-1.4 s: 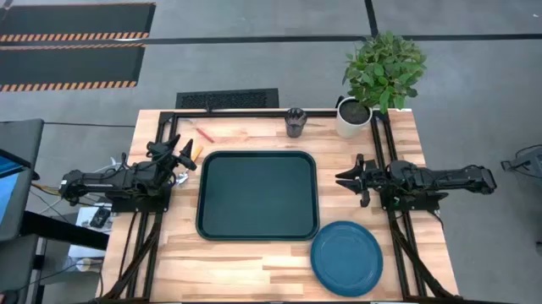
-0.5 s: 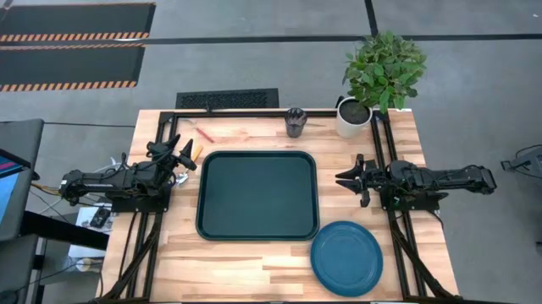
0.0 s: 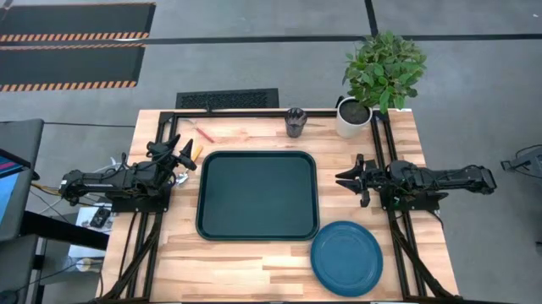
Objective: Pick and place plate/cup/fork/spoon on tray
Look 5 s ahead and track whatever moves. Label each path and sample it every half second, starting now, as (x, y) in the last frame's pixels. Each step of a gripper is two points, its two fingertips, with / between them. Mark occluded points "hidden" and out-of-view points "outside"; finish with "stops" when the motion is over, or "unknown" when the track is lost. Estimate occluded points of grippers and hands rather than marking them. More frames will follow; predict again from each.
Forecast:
robot's left gripper: (181, 135)/(192, 140) (182, 136)/(192, 140) (194, 142)/(199, 144) (194, 141)/(197, 141) (199, 147)/(200, 146) (196, 140)/(199, 142) (192, 143)/(204, 146) (182, 153)/(194, 159) (187, 151)/(198, 158) (187, 158)/(198, 164) (187, 163)/(198, 168)
robot's right gripper: (335, 182)/(335, 176) (338, 176)/(337, 170) (342, 171)/(341, 166) (342, 170)/(341, 165) (342, 172)/(341, 166) (342, 171)/(341, 166) (341, 169)/(340, 164) (340, 170)/(339, 165) stops

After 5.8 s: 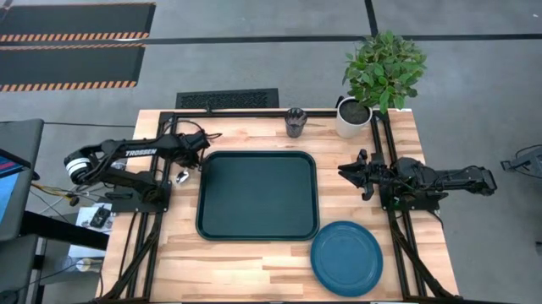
spoon with orange handle: (190, 164) (196, 148) (215, 117) (226, 113) (234, 117) (238, 120) (238, 120) (239, 119) (249, 125) (280, 158) (298, 186)
robot's left gripper: (191, 161)/(193, 161) (199, 145)/(200, 146) (218, 111)/(219, 112) (224, 106)/(225, 106) (236, 116)/(237, 116) (238, 118)/(239, 119) (239, 119)/(240, 120) (240, 119)/(241, 119) (241, 130)/(244, 133) (235, 163)/(240, 170) (231, 166)/(236, 174)
robot's right gripper: (338, 172)/(338, 167) (342, 163)/(341, 159) (342, 151)/(341, 146) (281, 150)/(285, 143) (252, 147)/(257, 139) (245, 154)/(253, 141) (239, 152)/(246, 141) (245, 143)/(248, 140) (258, 139)/(258, 139) (309, 147)/(309, 147) (320, 189)/(320, 189)

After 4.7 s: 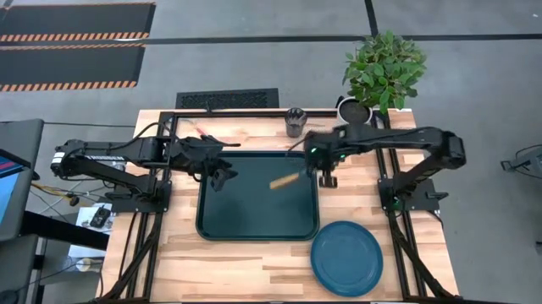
spoon with orange handle: (296, 177) (300, 192) (304, 202) (301, 200) stops
robot's left gripper: (232, 166)/(237, 173) (231, 166)/(236, 173) (231, 166)/(236, 173) (230, 164)/(236, 172) (230, 164)/(235, 172) (230, 164)/(235, 172) (225, 162)/(230, 170) (215, 156)/(220, 164) (216, 154)/(221, 162) stops
robot's right gripper: (315, 169)/(315, 169) (318, 187)/(318, 187) (310, 182)/(310, 182) (304, 176)/(304, 176) (302, 178)/(298, 176) (300, 178)/(294, 171) (289, 210)/(288, 204) (315, 210)/(314, 204) (285, 205)/(287, 200) (287, 215)/(288, 210) (289, 216)/(290, 211)

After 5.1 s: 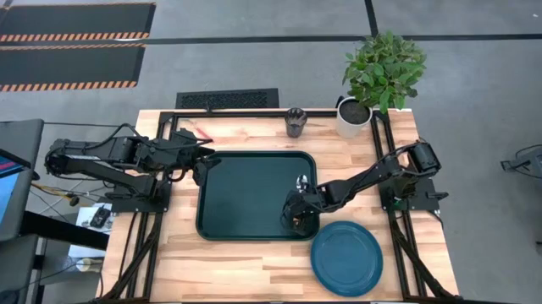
robot's left gripper: (215, 152)/(221, 159) (215, 152)/(221, 160) (215, 152)/(221, 160) (213, 150)/(219, 157) (196, 128)/(206, 131) (192, 121)/(202, 122) (195, 129)/(204, 128) (198, 125)/(203, 124) (195, 129)/(204, 127) stops
robot's right gripper: (289, 216)/(290, 211) (292, 218)/(294, 213) (292, 219)/(293, 214) (311, 210)/(313, 205) (312, 215)/(313, 210) (312, 217)/(313, 212) (312, 217)/(313, 212) (309, 220)/(310, 214) stops

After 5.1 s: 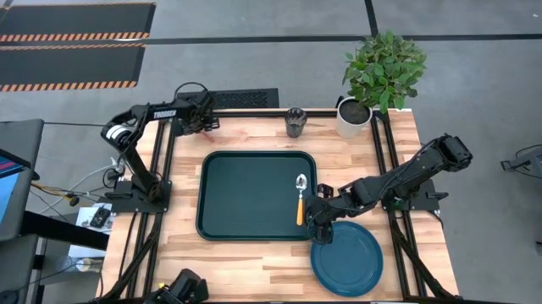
fork with pink handle: (199, 129) (199, 129) (201, 133) (209, 133) (209, 133) (209, 133) (210, 133) (207, 135) (205, 138) (205, 137) (211, 136)
robot's left gripper: (195, 131)/(204, 129) (199, 132)/(200, 131) (202, 135)/(203, 135) (211, 134)/(211, 134) (212, 134)/(212, 134) (207, 130)/(216, 130) (210, 135)/(214, 134) (209, 136)/(210, 136) (205, 138)/(205, 138) (207, 136)/(208, 136) (214, 129)/(215, 129)

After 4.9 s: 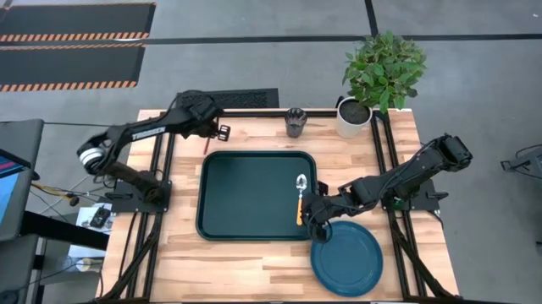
fork with pink handle: (210, 133) (217, 148) (230, 170) (256, 181) (274, 189) (281, 192) (283, 195) stops
robot's left gripper: (213, 130)/(213, 130) (221, 144)/(222, 145) (231, 166)/(232, 166) (256, 181)/(257, 181) (276, 185)/(277, 185) (282, 189)/(283, 190) (282, 191)/(287, 192) (282, 191)/(292, 195) (261, 180)/(272, 188) (245, 186)/(257, 193) (245, 188)/(256, 196)
robot's right gripper: (300, 219)/(301, 213) (296, 219)/(297, 213) (299, 220)/(300, 215) (313, 228)/(314, 222) (328, 240)/(329, 234) (329, 242)/(330, 236) (328, 241)/(329, 235) (326, 237)/(326, 232) (305, 223)/(306, 218) (288, 183)/(291, 178) (285, 177)/(291, 170)

